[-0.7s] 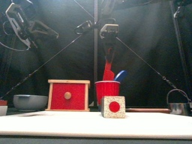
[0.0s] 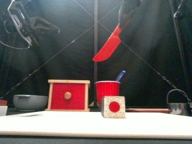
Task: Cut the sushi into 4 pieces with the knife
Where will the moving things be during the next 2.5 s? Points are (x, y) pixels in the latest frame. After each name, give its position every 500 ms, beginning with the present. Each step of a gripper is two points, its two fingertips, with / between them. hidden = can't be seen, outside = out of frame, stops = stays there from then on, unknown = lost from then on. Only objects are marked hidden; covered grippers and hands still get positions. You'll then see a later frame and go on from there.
red plastic knife: (111, 44) (102, 47) (96, 50) (98, 52) (99, 51) (99, 50)
left gripper: (60, 31)/(38, 45) (65, 32)/(56, 44) (71, 36)/(71, 46) (78, 47)/(76, 54) (81, 51)/(79, 58) (83, 55)/(82, 60)
right gripper: (121, 28)/(121, 26) (117, 35)/(118, 35) (115, 42)/(117, 43) (117, 44)/(119, 45) (119, 43)/(120, 44) (119, 42)/(120, 43)

